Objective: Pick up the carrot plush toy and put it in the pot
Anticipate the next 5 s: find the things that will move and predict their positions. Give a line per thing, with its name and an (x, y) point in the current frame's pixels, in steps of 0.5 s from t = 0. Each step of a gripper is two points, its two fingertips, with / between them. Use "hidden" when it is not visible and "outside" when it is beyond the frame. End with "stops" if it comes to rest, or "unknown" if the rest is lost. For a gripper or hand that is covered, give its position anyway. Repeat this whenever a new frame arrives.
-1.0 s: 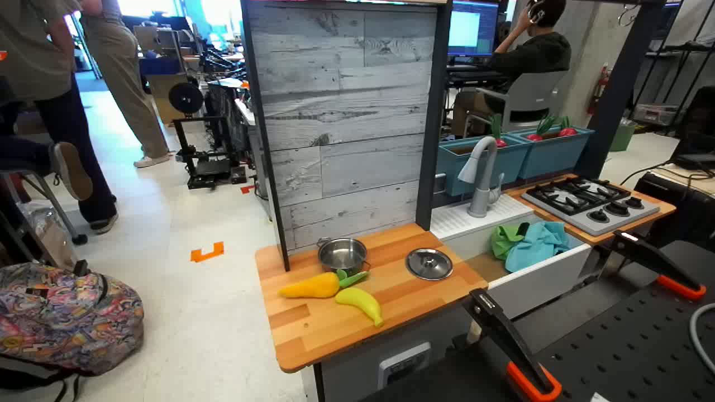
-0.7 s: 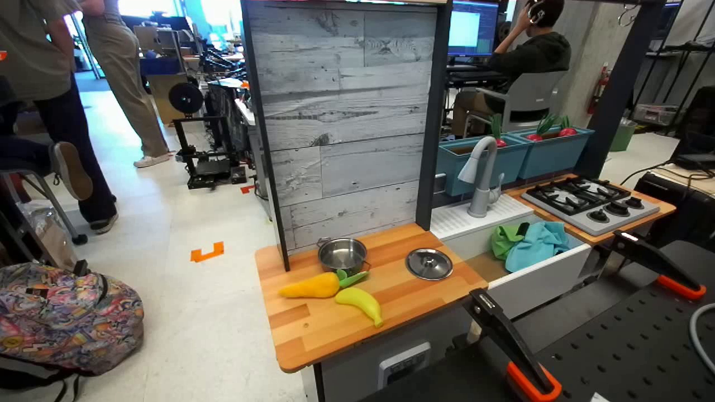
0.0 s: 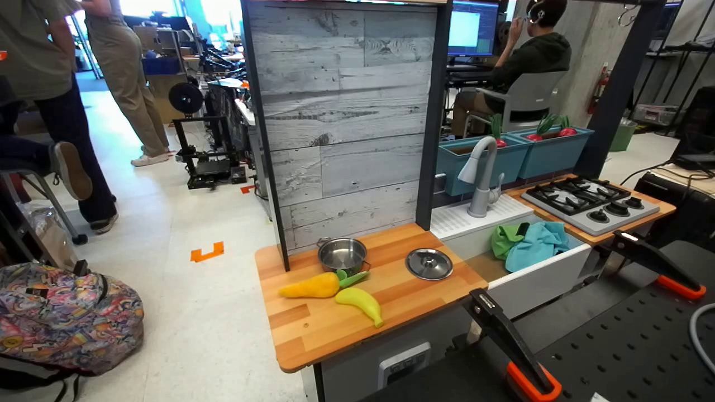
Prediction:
orange carrot plush toy: (321, 286) (321, 286) (321, 286) (321, 286) (321, 286) (321, 286) (321, 286) (316, 287) (312, 280) (317, 251) (349, 224)
gripper: outside (526, 84)/(458, 86) (439, 161)/(373, 159) (391, 205)/(332, 199) (370, 249)/(316, 244) (359, 270)/(309, 264) (345, 280)/(301, 275) (324, 285)/(306, 283) (310, 286)/(304, 286) (318, 250)/(313, 250) (350, 223)/(345, 222)

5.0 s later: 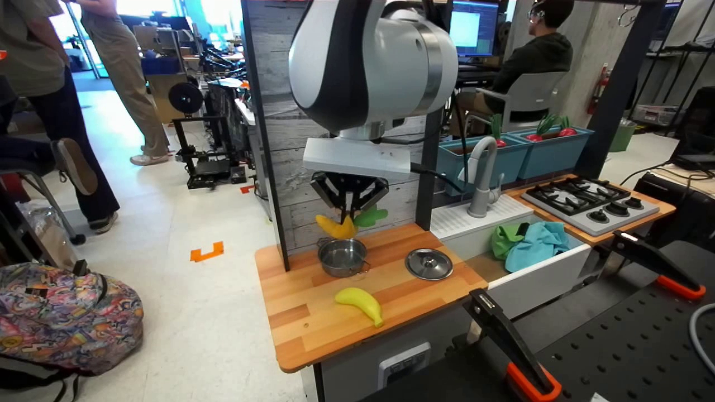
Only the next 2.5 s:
orange carrot plush toy: (349, 224) (363, 229) (362, 236) (354, 245) (348, 250) (347, 250)
gripper: (350, 223)/(345, 222) (366, 227)/(361, 227) (363, 236)/(359, 235) (358, 239)/(352, 239) (366, 237)/(336, 236) (363, 231)/(318, 230)

